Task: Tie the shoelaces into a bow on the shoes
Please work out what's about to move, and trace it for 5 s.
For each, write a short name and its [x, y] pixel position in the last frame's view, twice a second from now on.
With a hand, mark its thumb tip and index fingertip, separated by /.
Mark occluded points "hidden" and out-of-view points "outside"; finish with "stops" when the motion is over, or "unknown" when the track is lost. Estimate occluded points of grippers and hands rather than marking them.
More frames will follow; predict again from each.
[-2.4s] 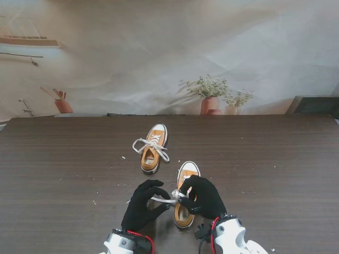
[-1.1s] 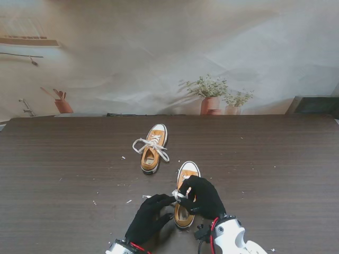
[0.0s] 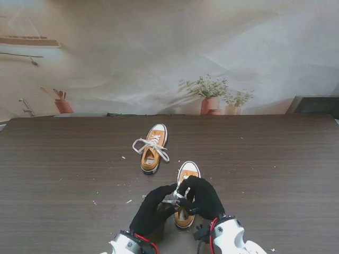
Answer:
left black-gloved robot hand: [177, 208]/[177, 185] [175, 200]/[177, 185] [170, 198]/[175, 185] [169, 197]/[175, 185] [170, 195]/[176, 184] [171, 196]/[178, 181] [169, 196]/[175, 185] [168, 195]/[172, 188] [168, 194]/[171, 188] [166, 196]/[169, 178] [162, 201]/[161, 187]

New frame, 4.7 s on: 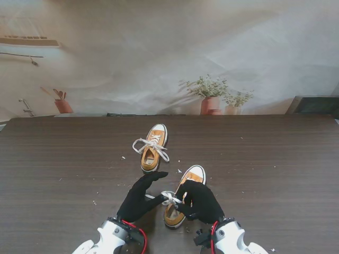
left black-gloved robot hand: [165, 197]/[168, 174] [160, 202]/[158, 194] [161, 212]/[155, 203] [162, 217]/[162, 204] [162, 214]/[164, 196] [164, 211]/[166, 191] [168, 209]/[170, 189] [171, 209]/[171, 190] [172, 209]/[172, 189] [172, 208]/[176, 185] [173, 206]/[177, 185]

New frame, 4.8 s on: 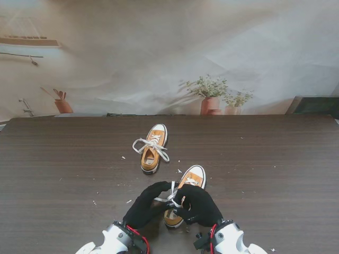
left black-gloved robot hand: [174, 205]/[178, 184] [170, 208]/[176, 186] [166, 206]/[175, 186] [161, 198]/[173, 185] [163, 198]/[173, 186] [166, 199]/[172, 188] [167, 196]/[170, 187] [165, 194]/[168, 188] [157, 195]/[157, 190] [152, 194]/[152, 188] [146, 192]/[145, 188]
right black-gloved robot hand: [174, 211]/[176, 203] [173, 212]/[175, 204] [173, 212]/[175, 204] [172, 212]/[174, 204] [172, 213]/[173, 203] [172, 213]/[172, 203] [176, 209]/[177, 201] [184, 204]/[185, 198] [192, 204]/[194, 197] [202, 203]/[203, 196] [213, 204]/[214, 197]

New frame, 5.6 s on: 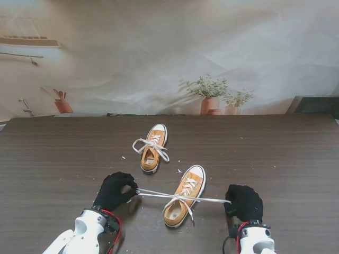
orange canvas sneaker: [185, 196] [185, 196] [185, 196] [185, 196] [185, 197] [186, 197] [187, 197] [188, 194] [190, 175] [193, 155] [193, 156]
white shoelace: [182, 197] [184, 198] [183, 199] [183, 199] [183, 199] [184, 199] [185, 198] [187, 193] [188, 171] [191, 153] [191, 155]
left black-gloved robot hand: [138, 191]/[137, 187] [136, 192]/[136, 176] [128, 202]/[130, 178] [124, 211]/[125, 185] [124, 215]/[125, 189] [125, 215]/[126, 189] [125, 214]/[126, 189] [125, 212]/[126, 189] [130, 213]/[131, 189] [135, 212]/[136, 189] [135, 213]/[136, 190]
right black-gloved robot hand: [226, 205]/[228, 198] [226, 206]/[225, 191] [214, 206]/[218, 178] [191, 209]/[194, 177] [181, 212]/[180, 181] [183, 216]/[177, 184] [184, 216]/[176, 186] [186, 206]/[176, 182] [190, 180]/[179, 161] [194, 159]/[182, 143] [193, 162]/[183, 143]

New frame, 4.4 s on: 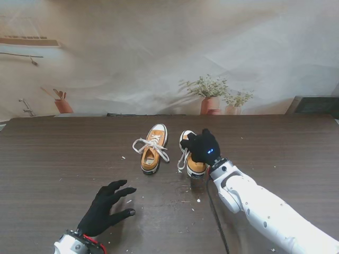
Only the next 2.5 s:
right black-gloved robot hand: [194, 159]/[182, 143] [193, 161]/[182, 143] [192, 164]/[183, 143] [190, 165]/[185, 140] [203, 181]/[200, 154] [210, 200]/[208, 176]

